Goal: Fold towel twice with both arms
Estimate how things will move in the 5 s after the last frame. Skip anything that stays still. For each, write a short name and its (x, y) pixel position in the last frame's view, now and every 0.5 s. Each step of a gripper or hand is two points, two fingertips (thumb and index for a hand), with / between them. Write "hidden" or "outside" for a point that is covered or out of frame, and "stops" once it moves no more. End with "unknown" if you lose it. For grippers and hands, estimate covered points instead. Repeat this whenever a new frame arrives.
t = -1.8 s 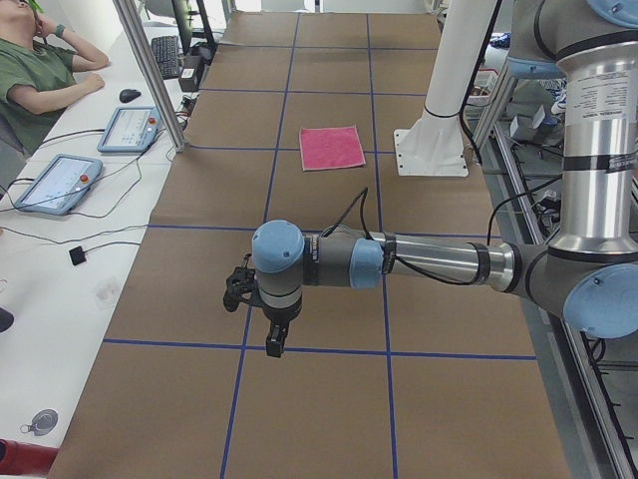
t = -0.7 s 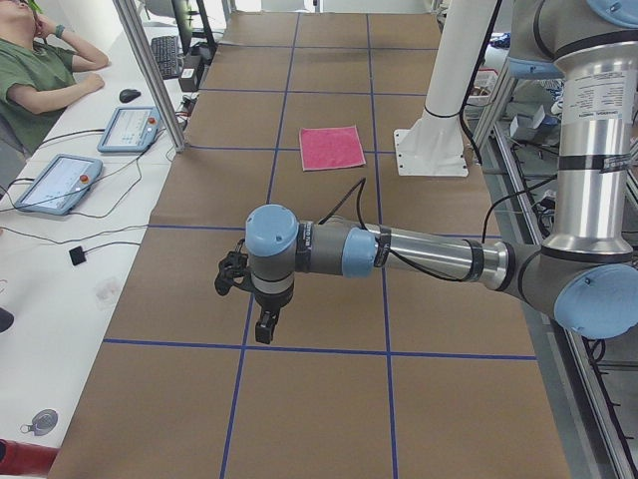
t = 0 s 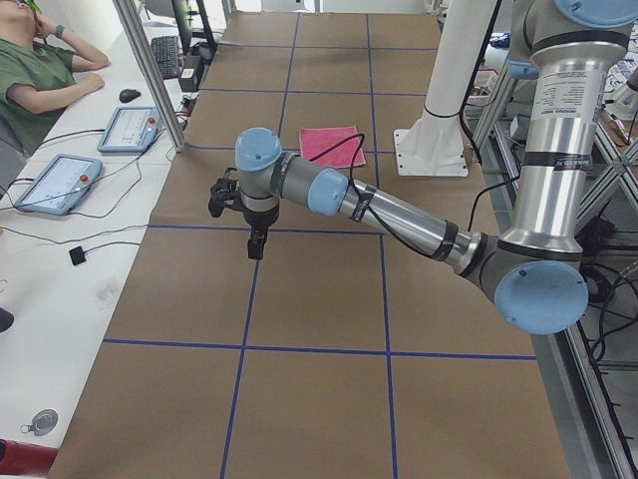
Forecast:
hand on the right: (37, 24)/(33, 13) (37, 24)/(33, 13) (37, 24)/(33, 13) (37, 24)/(33, 13) (37, 24)/(33, 13) (38, 22)/(34, 12) (40, 19)/(36, 10) (42, 16)/(37, 9) (46, 13)/(41, 6) (52, 10)/(46, 3) (53, 11)/(46, 3)
robot's left gripper: (261, 241)/(267, 212) (292, 186)/(289, 161) (326, 162)/(321, 141) (353, 153)/(346, 132) (360, 157)/(354, 137) (359, 162)/(353, 142) (359, 163)/(353, 145) (360, 165)/(355, 149) (363, 166)/(358, 150) stops
robot's right gripper: (299, 6)/outside (294, 24)/(298, 19) (299, 48)/(302, 46) (310, 73)/(313, 71) (321, 86)/(323, 85) (330, 101)/(333, 100) (334, 105)/(337, 103) stops

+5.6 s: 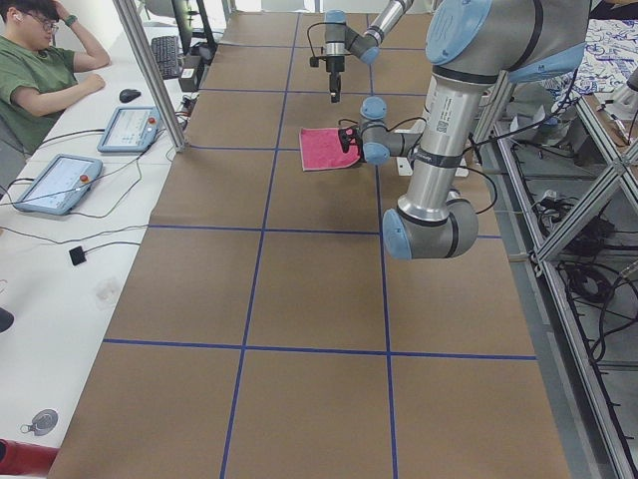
hand on the right: (54, 13)/(47, 4) (55, 14)/(48, 5) (55, 17)/(48, 8) (56, 19)/(49, 10) (57, 23)/(50, 15) (58, 28)/(52, 20) (60, 34)/(53, 26) outside outside outside outside
robot's left gripper: (361, 160)/(360, 154) (361, 156)/(360, 156) (361, 156)/(360, 155) (361, 156)/(361, 156) (361, 156)/(361, 155) (361, 156)/(360, 155) (361, 154)/(361, 154) (361, 152)/(361, 152) (361, 152)/(361, 152) (361, 152)/(361, 152) (361, 146)/(361, 146)
robot's right gripper: (335, 104)/(338, 103) (341, 108)/(344, 107) (347, 114)/(351, 113) (355, 124)/(359, 122) (354, 127)/(357, 123) (354, 128)/(357, 125) (354, 129)/(357, 126) (354, 130)/(357, 127) (353, 131)/(356, 129) (350, 128)/(350, 128) (350, 126)/(350, 125)

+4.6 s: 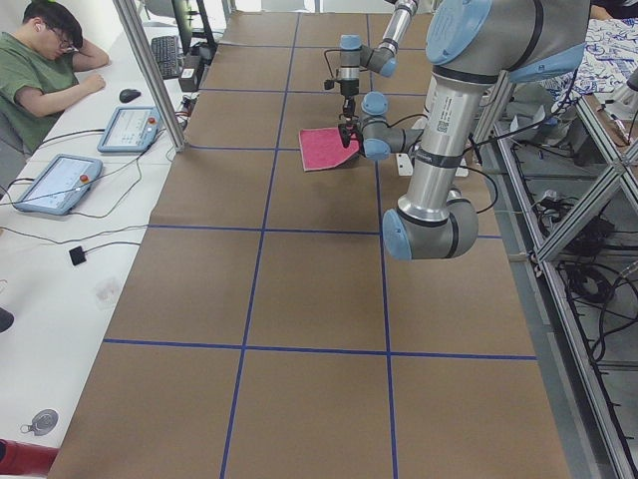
pink and grey towel: (330, 147) (329, 145) (327, 145) (324, 146) (323, 147) (321, 148) stops
robot's left gripper: (361, 152)/(361, 151) (361, 145)/(361, 145) (351, 145)/(351, 145) (338, 146)/(338, 145) (330, 146)/(330, 146) (326, 153)/(326, 152) (325, 155)/(325, 155) (322, 157)/(322, 157) (322, 159)/(322, 159) (323, 158)/(322, 155) (324, 161)/(318, 143)
robot's right gripper: (350, 128)/(350, 128) (351, 124)/(351, 124) (346, 121)/(346, 121) (335, 117)/(335, 117) (326, 121)/(326, 121) (320, 125)/(320, 125) (316, 125)/(316, 125) (314, 126)/(314, 126) (314, 127)/(314, 127) (311, 128)/(316, 126) (307, 123)/(315, 121)

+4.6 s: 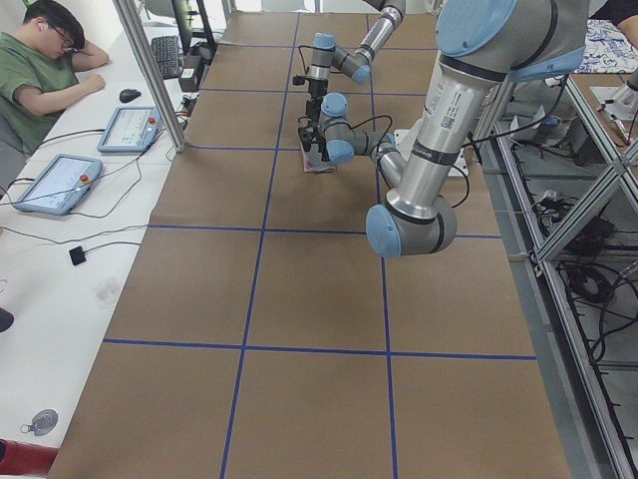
pink and grey towel: (317, 151) (317, 151) (317, 151) (317, 151) (317, 151) (317, 151) (318, 149) (319, 148) (321, 147) (334, 150) (341, 153)
robot's left gripper: (324, 160)/(321, 151) (323, 160)/(317, 140) (316, 155)/(309, 135) (314, 155)/(307, 135) stops
robot's right gripper: (310, 127)/(317, 125) (306, 122)/(314, 120) (308, 124)/(318, 121) (313, 127)/(322, 124) (316, 129)/(325, 126) (319, 132)/(327, 129) (322, 132)/(328, 130) (323, 128)/(323, 128) (331, 124)/(331, 124) (357, 134)/(357, 134) (369, 141)/(369, 141)

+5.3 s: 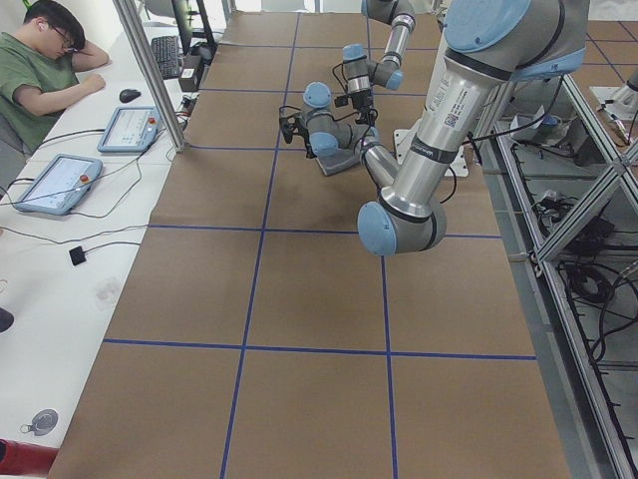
pink and grey towel: (345, 156) (345, 156) (345, 157) (345, 158) (345, 158) (345, 158) (345, 157) (345, 155) (342, 154) (335, 153) (327, 153)
robot's left gripper: (308, 156)/(301, 135) (309, 156)/(302, 136) (319, 155)/(314, 142) (330, 154)/(329, 151) (332, 166)/(324, 150) (329, 173)/(321, 155) (328, 176)/(321, 160) (325, 168)/(324, 166) (324, 158)/(324, 158) (314, 147)/(314, 147) (295, 145)/(294, 144)
robot's right gripper: (369, 143)/(370, 143) (355, 133)/(363, 131) (328, 111)/(340, 110) (318, 106)/(331, 105) stops

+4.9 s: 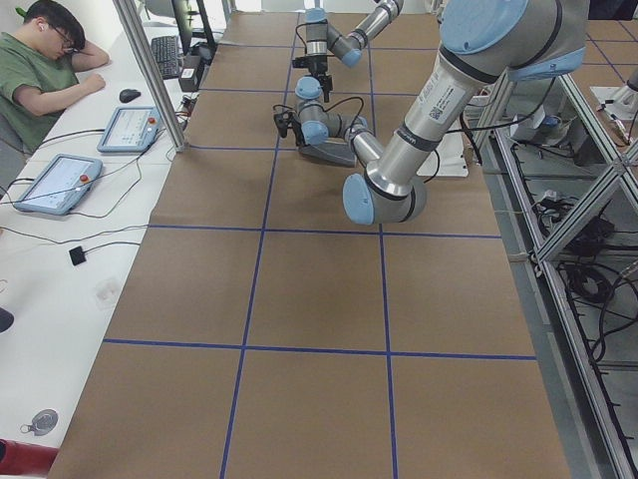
pink and grey towel: (329, 153) (320, 153) (311, 153) (304, 153) stops
robot's left gripper: (299, 144)/(298, 144) (281, 146)/(281, 145) (275, 148)/(271, 138) (282, 145)/(275, 126) (292, 147)/(285, 129) (296, 156)/(289, 138) (296, 158)/(289, 140) (296, 160)/(289, 142) (296, 161)/(289, 143) (298, 153)/(291, 135) (305, 153)/(297, 134)

